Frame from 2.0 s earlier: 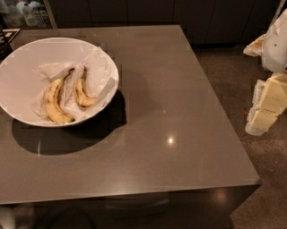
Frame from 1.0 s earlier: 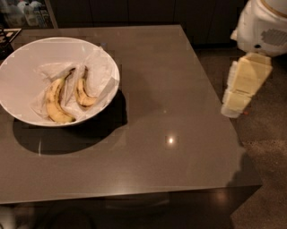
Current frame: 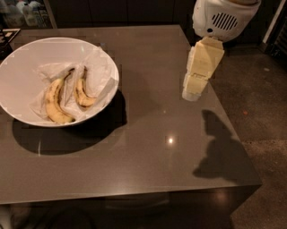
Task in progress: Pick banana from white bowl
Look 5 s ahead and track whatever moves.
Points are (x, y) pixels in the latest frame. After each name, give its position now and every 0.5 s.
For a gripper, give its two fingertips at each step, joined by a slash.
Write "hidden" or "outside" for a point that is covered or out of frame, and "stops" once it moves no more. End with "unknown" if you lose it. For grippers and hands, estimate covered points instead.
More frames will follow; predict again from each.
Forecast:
robot gripper: (191, 98)/(199, 28) (164, 101)/(174, 30) (150, 104)/(161, 32) (134, 106)/(147, 35) (111, 110)/(125, 38) (105, 109)/(119, 39) (82, 108)/(99, 42) (78, 105)/(100, 43) (63, 100)/(98, 46) (63, 101)/(94, 58) (62, 102)/(90, 70)

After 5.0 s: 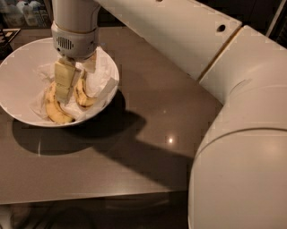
larger yellow banana: (55, 100) (55, 100) (55, 100) (55, 100) (55, 100) (56, 100) (57, 100) (57, 100) (58, 100) (60, 100) (66, 101)
white bowl: (57, 82) (57, 82) (57, 82) (57, 82) (57, 82) (58, 82) (59, 82) (59, 82) (60, 82) (62, 82) (67, 81)
white paper liner: (76, 86) (76, 86) (76, 86) (76, 86) (76, 86) (77, 86) (78, 86) (79, 86) (79, 86) (82, 86) (88, 86)
robot gripper: (62, 102)/(90, 70) (64, 104)/(88, 78) (66, 106)/(87, 87) (73, 107)/(90, 91) (80, 109)/(94, 96) (83, 110)/(96, 96) (80, 110)/(97, 95) (82, 108)/(95, 97) (85, 107)/(94, 99) (87, 105)/(94, 99) (91, 102)/(97, 96)

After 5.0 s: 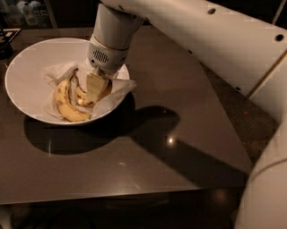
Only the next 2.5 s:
smaller spotted banana: (84, 93) (85, 91) (83, 89) (81, 88) (84, 91) (94, 95)
larger yellow banana: (66, 101) (73, 103) stops
white bowl: (67, 81) (74, 82) stops
white paper liner: (88, 86) (96, 84) stops
robot gripper: (91, 102)/(97, 96) (96, 99)/(99, 91) (99, 97)/(100, 87) (101, 95)/(101, 84) (112, 98)/(107, 83) (126, 104)/(120, 86)

